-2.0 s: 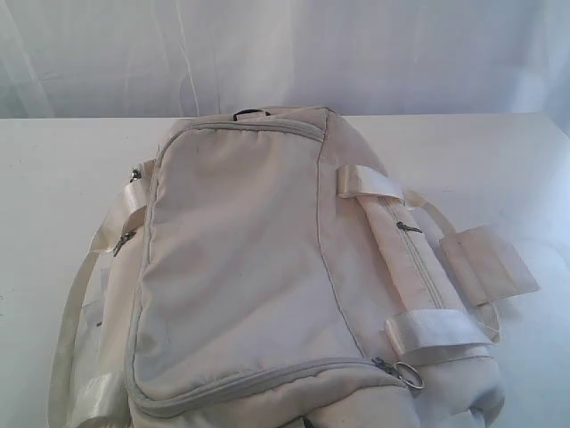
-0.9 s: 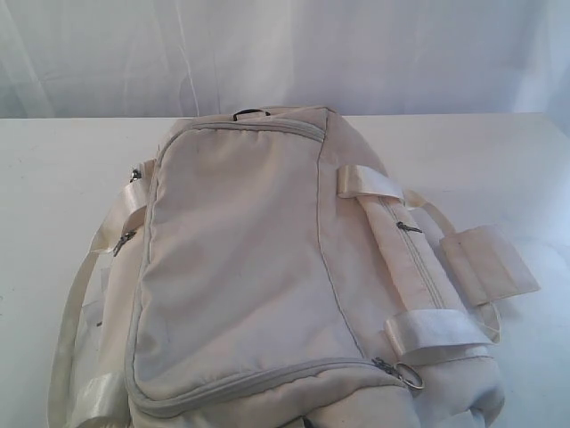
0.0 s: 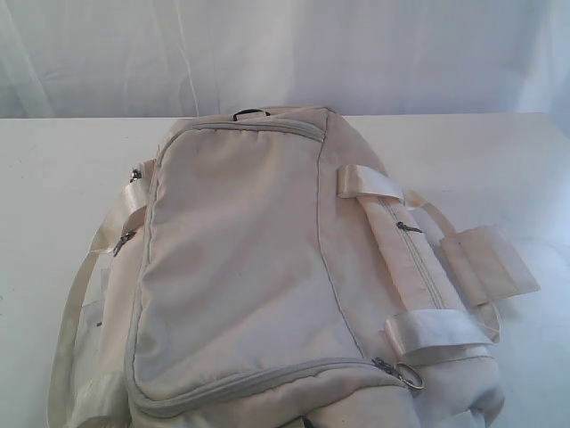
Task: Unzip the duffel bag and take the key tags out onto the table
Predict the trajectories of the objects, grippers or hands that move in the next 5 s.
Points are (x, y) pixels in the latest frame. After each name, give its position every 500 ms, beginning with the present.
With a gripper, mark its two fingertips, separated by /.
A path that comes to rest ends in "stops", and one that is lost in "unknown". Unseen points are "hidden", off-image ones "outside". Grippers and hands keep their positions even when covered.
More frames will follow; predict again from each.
beige duffel bag: (278, 285) (278, 285) (278, 285) (278, 285) (278, 285) (278, 285) (278, 285) (269, 285) (246, 278) (214, 275) (203, 286)
robot's left gripper: outside outside outside (50, 298)/(51, 301) (126, 326)/(128, 329) (192, 100)/(194, 101) (192, 120)/(225, 140) (186, 141)/(191, 144) (121, 126)/(127, 127) (29, 217)/(36, 218) (20, 245)/(42, 248)
robot's right gripper: outside outside outside (495, 300)/(495, 300) (429, 362)/(429, 362) (412, 398)/(420, 387) (393, 424)/(428, 390) outside (445, 316)/(450, 313) (399, 222)/(403, 220) (377, 189)/(392, 182)

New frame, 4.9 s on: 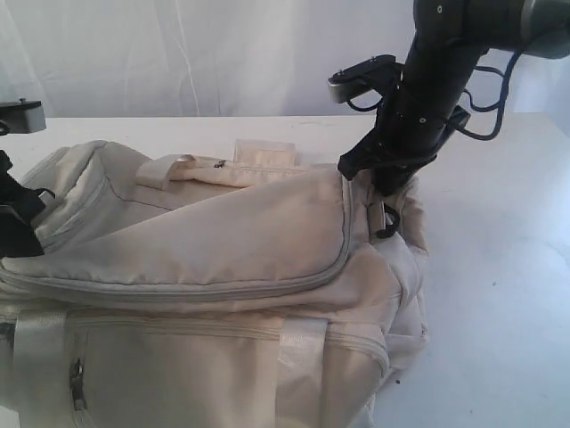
beige duffel bag: (203, 286) (205, 286) (205, 286) (205, 286) (210, 283) (214, 280) stops
robot's left gripper: (24, 259)/(33, 260) (44, 113)/(90, 112) (256, 170)/(290, 165) (306, 185)/(340, 181) (334, 137)/(336, 137) (321, 97)/(323, 97) stops
robot's right gripper: (382, 192)/(387, 190) (377, 123)/(423, 104) (404, 140)/(452, 124) (433, 194)/(483, 175) (423, 174)/(472, 156) (392, 90)/(434, 86) (378, 109)/(403, 135) (336, 125)/(362, 150) (333, 118)/(350, 139) (333, 146)/(362, 168) (326, 138)/(351, 158)

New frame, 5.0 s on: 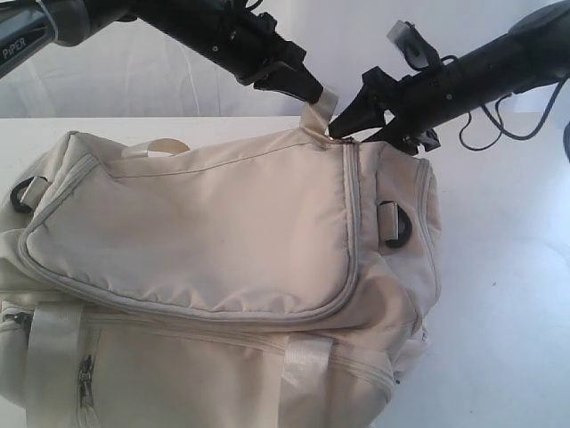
robot's left gripper: (321, 95)/(323, 95) (319, 94)/(321, 94) (319, 93)/(321, 93) (319, 93)/(321, 93) (318, 98)/(320, 98) (317, 99)/(320, 99) (318, 98)/(320, 98) (317, 99)/(320, 99) (317, 99)/(320, 99) (318, 99)/(320, 99) (314, 111)/(317, 110)
robot's right gripper: (326, 138)/(351, 158) (327, 137)/(360, 153) (318, 148)/(351, 157) (324, 147)/(346, 153) (340, 132)/(356, 137) (353, 102)/(360, 103) (345, 120)/(379, 127) (331, 141)/(348, 152) (334, 122)/(351, 132) (346, 116)/(364, 124) (345, 113)/(362, 119)

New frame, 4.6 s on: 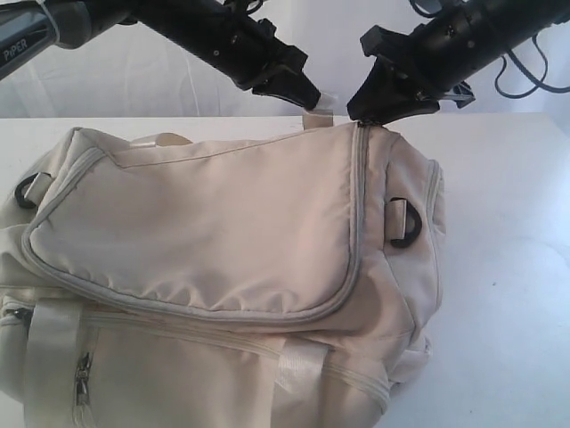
robot's right gripper: (348, 114)/(366, 122) (343, 114)/(360, 120) (381, 100)/(407, 108) (393, 169)/(396, 170) (402, 145)/(403, 145) (358, 134)/(358, 134) (343, 118)/(345, 118) (340, 146)/(346, 132) (337, 145)/(344, 120) (341, 146)/(343, 140) (348, 115)/(349, 114)

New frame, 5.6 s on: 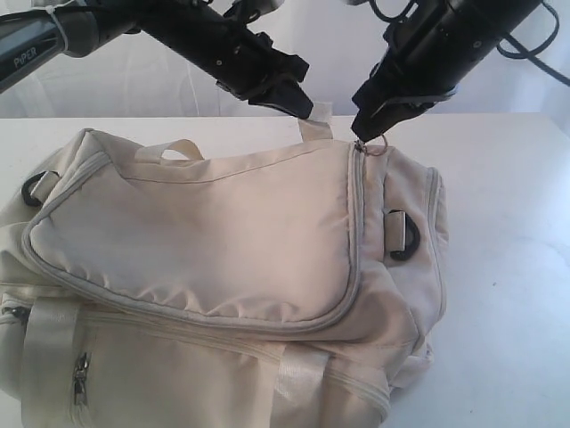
robot's left gripper: (309, 109)/(311, 109) (308, 105)/(310, 104) (305, 107)/(308, 106) (297, 106)/(300, 105) (271, 112)/(307, 109) (157, 139)/(186, 141) (99, 382)/outside (114, 265)/(129, 298) (222, 382)/(225, 397) (229, 354)/(254, 426) (244, 358)/(275, 418)
robot's right gripper: (357, 136)/(357, 135) (370, 161)/(371, 160) (362, 282)/(363, 281) (268, 339)/(269, 338) (224, 391)/(262, 351) (400, 236)/(447, 200) (397, 184)/(412, 176) (338, 220)/(368, 212) (338, 214)/(381, 209) (339, 207)/(382, 201) (336, 198)/(379, 192)

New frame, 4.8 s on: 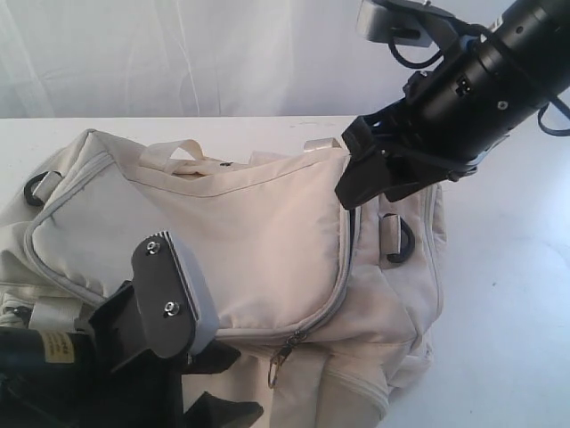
robot's left gripper: (237, 354)/(267, 415) (256, 342)/(290, 398) (264, 343)/(285, 372) (272, 375)/(275, 380) (263, 345)/(286, 403) (266, 333)/(292, 386) (271, 329)/(304, 390) (276, 340)/(299, 382) (267, 354)/(288, 402) (249, 362)/(252, 369) (245, 367)/(249, 378)
robot's right gripper: (337, 201)/(380, 195) (338, 198)/(381, 192) (338, 199)/(381, 193) (339, 200)/(381, 193) (339, 200)/(382, 193) (339, 198)/(381, 192) (338, 198)/(381, 192) (339, 198)/(382, 192) (337, 200)/(385, 192) (299, 213)/(355, 208) (316, 270)/(374, 259)

